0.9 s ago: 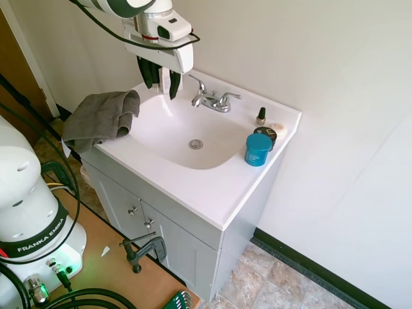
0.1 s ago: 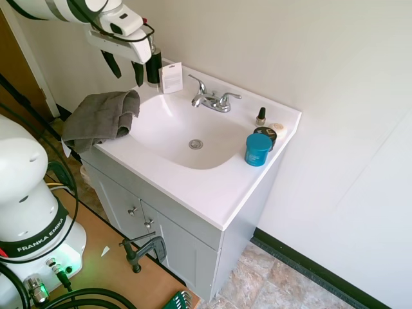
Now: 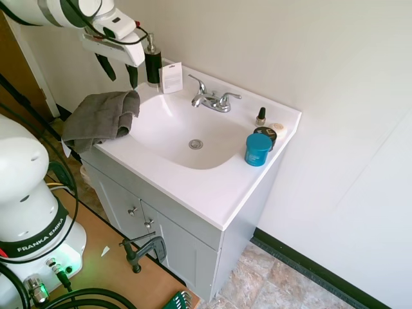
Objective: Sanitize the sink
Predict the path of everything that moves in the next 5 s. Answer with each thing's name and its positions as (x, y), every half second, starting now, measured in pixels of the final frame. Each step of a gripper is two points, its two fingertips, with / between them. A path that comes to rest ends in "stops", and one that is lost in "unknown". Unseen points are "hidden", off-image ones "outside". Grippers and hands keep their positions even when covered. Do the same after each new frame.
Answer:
gray towel: (102, 118) (102, 118) (102, 119) (106, 120) (122, 122) (140, 128) (157, 139) (178, 150) (196, 152) (207, 148) (203, 149)
gripper: (136, 85)/(116, 78) (113, 104)/(95, 97) (115, 117)/(97, 110) (114, 117)/(99, 111) (132, 114)/(126, 110) (147, 127)/(146, 124) (159, 143)/(157, 141) (180, 154)/(177, 153) (203, 158)/(200, 157) (216, 153)/(212, 153) (208, 153)/(205, 153)

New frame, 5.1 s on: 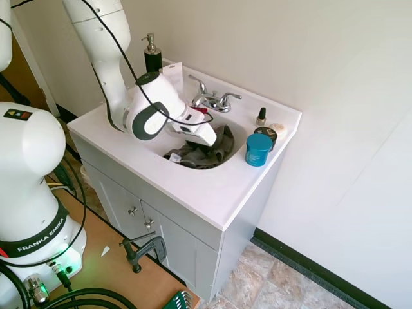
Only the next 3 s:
gray towel: (202, 149) (186, 145) (169, 140) (162, 133) (155, 123) (142, 116) (120, 117)
gripper: (206, 153)/(203, 152) (188, 148)/(185, 147) (172, 141)/(170, 139) (166, 135)/(164, 132) (160, 125)/(159, 122) (148, 110)/(146, 107) (125, 111)/(122, 108)

